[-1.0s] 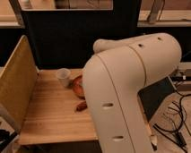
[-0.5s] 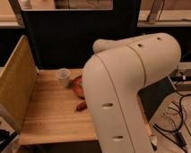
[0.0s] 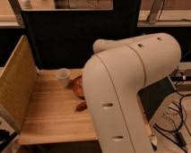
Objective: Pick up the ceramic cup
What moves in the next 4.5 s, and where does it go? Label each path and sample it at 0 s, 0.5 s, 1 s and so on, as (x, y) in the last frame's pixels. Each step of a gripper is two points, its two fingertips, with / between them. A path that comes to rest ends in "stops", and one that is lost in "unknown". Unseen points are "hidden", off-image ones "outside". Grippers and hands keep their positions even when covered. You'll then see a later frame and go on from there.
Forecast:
robot's right gripper: (84, 74)/(100, 70) (84, 74)/(100, 70) (84, 74)/(100, 70) (84, 74)/(100, 70) (84, 74)/(100, 70) (84, 74)/(100, 69) (83, 73)/(99, 68) (69, 74)/(83, 66) (63, 77)/(76, 68) (66, 78)/(73, 73)

